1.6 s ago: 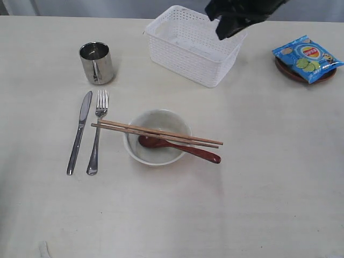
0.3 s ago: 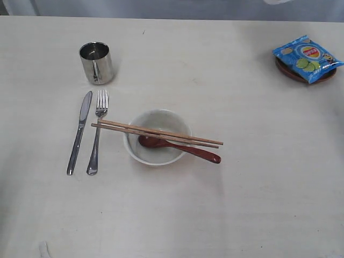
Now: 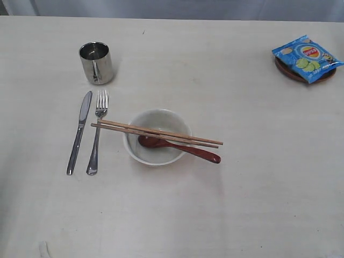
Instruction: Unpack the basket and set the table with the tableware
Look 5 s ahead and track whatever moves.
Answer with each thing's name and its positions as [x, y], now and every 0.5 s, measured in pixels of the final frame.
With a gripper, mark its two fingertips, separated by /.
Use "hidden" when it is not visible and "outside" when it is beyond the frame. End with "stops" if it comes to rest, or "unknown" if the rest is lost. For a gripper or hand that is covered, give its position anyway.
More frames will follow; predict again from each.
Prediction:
white plastic basket: hidden hidden [299, 53] [287, 56] [268, 61] [251, 67] [246, 71] stops
blue chip bag: [307, 59] [273, 57] [238, 55] [208, 56] [180, 60] [158, 63] stops
brown wooden plate: [305, 64] [274, 63] [243, 61] [215, 63] [187, 66] [166, 69] stops
robot's right gripper: outside outside [312, 67]/[312, 67] [229, 73]/[230, 73] [222, 72]/[222, 72] [213, 79]/[214, 79] [209, 86]/[210, 86] [211, 88]/[212, 88] [200, 90]/[222, 92] [202, 95]/[214, 94] [207, 99]/[218, 98]

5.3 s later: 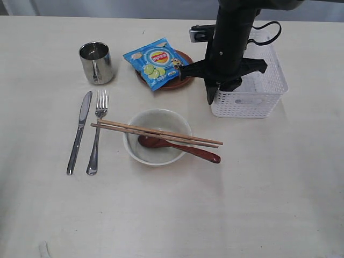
robot's right gripper: [209, 102]/[221, 101] [214, 64]/[226, 63] outside outside outside outside outside outside outside stops

